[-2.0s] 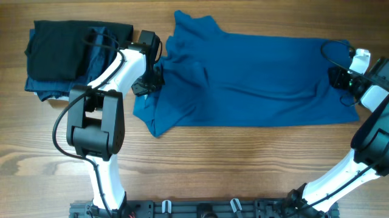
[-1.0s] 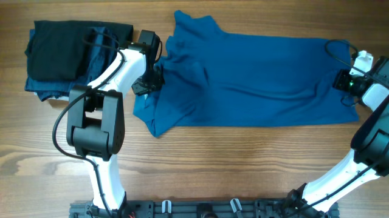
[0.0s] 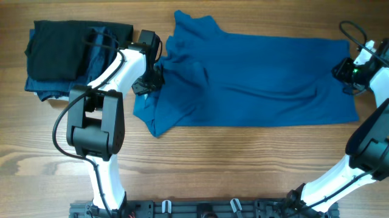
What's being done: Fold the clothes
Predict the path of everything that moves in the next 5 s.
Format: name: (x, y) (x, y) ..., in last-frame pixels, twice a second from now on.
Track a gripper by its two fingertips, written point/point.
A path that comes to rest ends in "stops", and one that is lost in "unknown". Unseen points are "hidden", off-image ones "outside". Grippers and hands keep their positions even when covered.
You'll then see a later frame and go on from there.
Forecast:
blue t-shirt: (242, 79) (242, 79) (242, 79) (242, 79) (242, 79) (242, 79) (242, 79) (242, 79) (242, 79) (244, 80) (249, 83)
robot's right gripper: (333, 70)/(341, 75) (325, 68)/(336, 74) (328, 74)/(336, 79) (338, 74)/(339, 75) (347, 82)/(348, 83) (343, 81)/(362, 90) (347, 98)/(362, 106) (349, 101)/(363, 106) (343, 110)/(352, 113) (362, 124)/(362, 124) (372, 100)/outside

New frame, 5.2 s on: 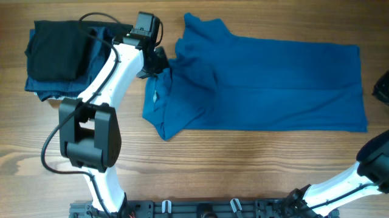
blue t-shirt: (251, 84) (251, 84) (251, 84) (251, 84) (251, 84) (246, 87) stops
robot's left gripper: (160, 69)/(160, 69) (188, 81)/(188, 81) (185, 61)/(187, 60) (178, 30)/(178, 30) (178, 67)/(178, 67) (167, 81)/(167, 81) (159, 41)/(175, 36) (167, 10)/(184, 5) (173, 27)/(186, 23) (175, 32)/(187, 29) (176, 34)/(187, 33)
robot's right gripper: (376, 94)/(377, 95) (347, 103)/(347, 103) (356, 92)/(357, 93) (335, 51)/(340, 53) (332, 54)/(339, 57) (331, 55)/(339, 59) (324, 50)/(346, 60) (336, 28)/(363, 38) (321, 39)/(345, 46) stops

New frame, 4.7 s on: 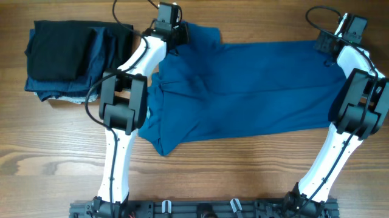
blue t-shirt: (244, 88) (244, 88) (244, 88) (244, 88) (244, 88) (244, 88) (244, 88) (244, 88) (244, 89) (244, 93) (243, 99)
robot's left gripper: (176, 35)/(189, 33) (176, 34)/(184, 33) (178, 34)/(178, 34) (177, 34)/(179, 34) (177, 34)/(177, 34) (175, 32)/(180, 32) (175, 23)/(187, 23) (182, 27)/(182, 27) (180, 28)/(180, 28) (174, 18)/(174, 18) (171, 45)/(171, 45)
robot's right gripper: (321, 40)/(346, 47) (323, 41)/(344, 47) (324, 39)/(344, 45) (329, 39)/(348, 44) (337, 43)/(337, 43) (333, 41)/(333, 41) (332, 41)/(332, 41) (332, 41)/(332, 41) (332, 40)/(332, 40) (343, 36)/(343, 36) (354, 63)/(354, 63)

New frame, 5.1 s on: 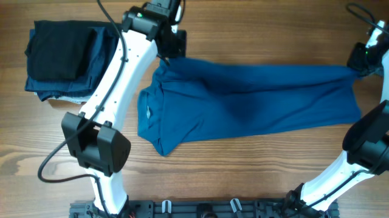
blue t-shirt: (243, 101) (243, 107) (243, 111) stops
robot's left gripper: (175, 52)/(175, 52) (178, 85)/(178, 85) (167, 108)/(167, 108) (155, 113)/(155, 113) (156, 123)/(156, 123) (153, 131)/(163, 131) (175, 92)/(176, 92) (198, 93)/(198, 93) (210, 97)/(210, 97) (210, 103)/(210, 103) (207, 103)/(207, 103)
robot's right gripper: (357, 66)/(357, 66) (356, 81)/(356, 81) (357, 93)/(357, 93) (354, 105)/(354, 105) (352, 101)/(353, 101) (352, 92)/(371, 100) (353, 81)/(354, 82) (332, 100)/(333, 100) (330, 103)/(330, 103) (324, 93)/(324, 93) (313, 86)/(313, 86)

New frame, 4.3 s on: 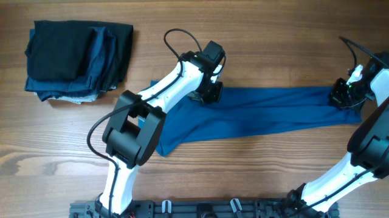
robot's left gripper: (212, 101)/(212, 101) (209, 100)/(209, 100) (204, 108)/(204, 108) (190, 108)/(190, 108) (184, 98)/(184, 98) (193, 96)/(193, 96) (210, 100)/(210, 100) (223, 101)/(224, 102) (228, 99)/(228, 100) (228, 101)/(238, 112) (231, 105)/(238, 114)
robot's right gripper: (329, 102)/(329, 102) (311, 84)/(311, 84) (301, 89)/(301, 89) (245, 93)/(252, 90) (236, 102)/(247, 95) (253, 89)/(259, 86) (306, 92)/(306, 92) (313, 98)/(313, 99) stops

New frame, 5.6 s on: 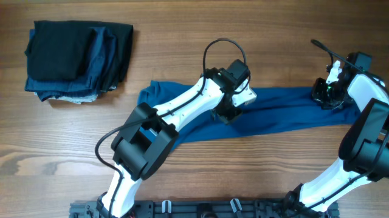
robot's left gripper: (230, 117)/(231, 119) (233, 131)/(234, 132) (237, 123)/(240, 127) (230, 104)/(236, 114) (230, 113)/(232, 118) (231, 115)/(232, 118) (227, 129)/(227, 129) (226, 134)/(226, 134) stops
robot's right gripper: (312, 98)/(313, 98) (312, 98)/(313, 98) (312, 98)/(313, 98) (312, 98)/(313, 98) (312, 98)/(313, 98) (312, 98)/(313, 98) (312, 98)/(313, 98) (311, 98)/(313, 98) (312, 96)/(316, 98) (316, 110)/(316, 110) (322, 118)/(322, 118)

